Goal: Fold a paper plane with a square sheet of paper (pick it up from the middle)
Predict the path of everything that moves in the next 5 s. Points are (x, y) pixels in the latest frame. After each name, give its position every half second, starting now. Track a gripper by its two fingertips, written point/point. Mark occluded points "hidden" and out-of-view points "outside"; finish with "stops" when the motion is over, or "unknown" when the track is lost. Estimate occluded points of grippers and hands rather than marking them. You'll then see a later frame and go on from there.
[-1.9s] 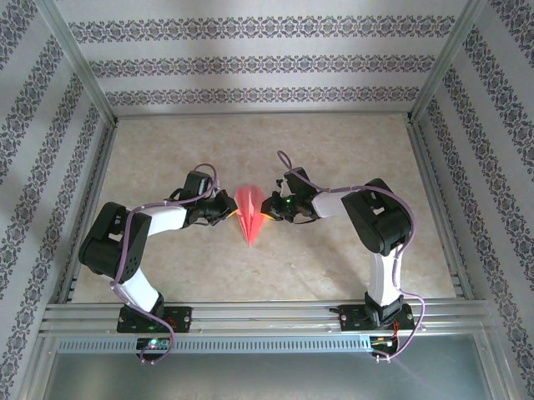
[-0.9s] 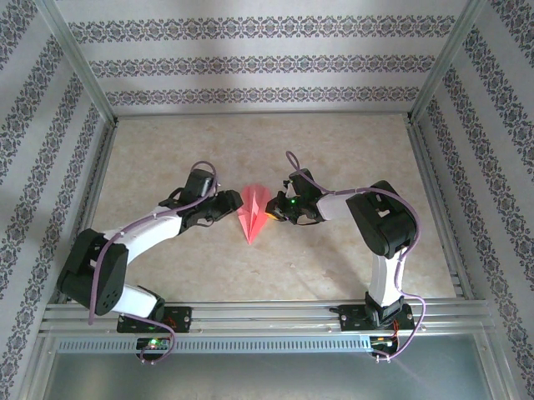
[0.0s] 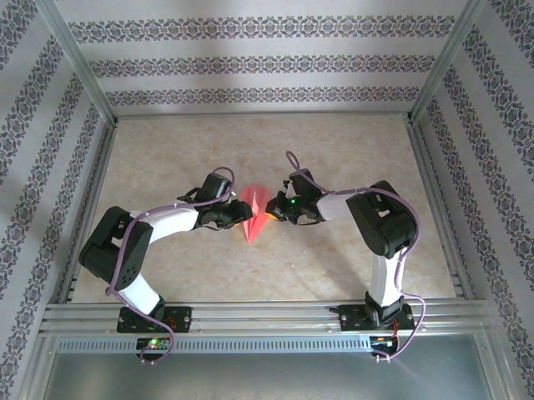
red paper plane: (254, 210) (254, 210) (255, 210) (254, 210) (250, 211) (247, 211) (246, 211) (251, 195) (253, 165) stops
robot's left gripper: (244, 220)/(252, 216) (252, 218)/(262, 217) (249, 225)/(259, 224) (249, 221)/(254, 221) (244, 218)/(245, 218) (239, 220)/(243, 220) (240, 219)/(243, 220) (246, 202)/(246, 202) (249, 171)/(250, 171) (249, 175)/(253, 175) (246, 175)/(253, 175)
robot's right gripper: (265, 212)/(266, 212) (265, 212)/(266, 213) (265, 212)/(266, 213) (265, 210)/(268, 213) (278, 194)/(288, 201) (291, 197)/(302, 204) (290, 197)/(302, 205) (300, 189)/(322, 198) (316, 183)/(340, 192) (314, 186)/(338, 195) (313, 187)/(336, 197)

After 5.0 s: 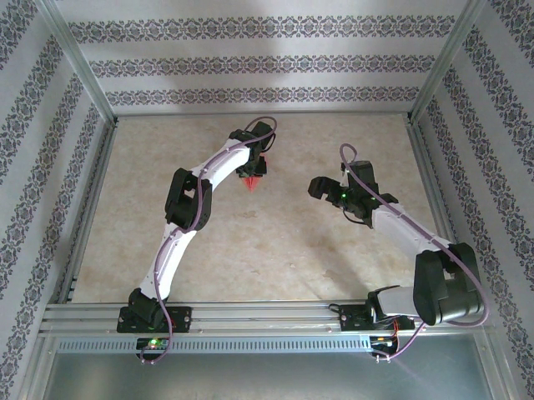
robot's left gripper: (246, 175)/(253, 175) (246, 176)/(254, 175) (246, 176)/(254, 175) (246, 175)/(254, 175) (246, 171)/(256, 171) (234, 150)/(249, 150) (149, 177)/(179, 165) (120, 208)/(149, 194) (145, 197)/(173, 192) (151, 188)/(180, 185) (152, 187)/(180, 185)
robot's right gripper: (313, 187)/(336, 197) (312, 188)/(335, 198) (312, 188)/(334, 198) (312, 188)/(334, 199) (312, 189)/(334, 200) (314, 181)/(337, 191) (349, 157)/(379, 165) (364, 182)/(394, 189) (350, 178)/(379, 180) (343, 183)/(370, 182) (343, 183)/(370, 182)

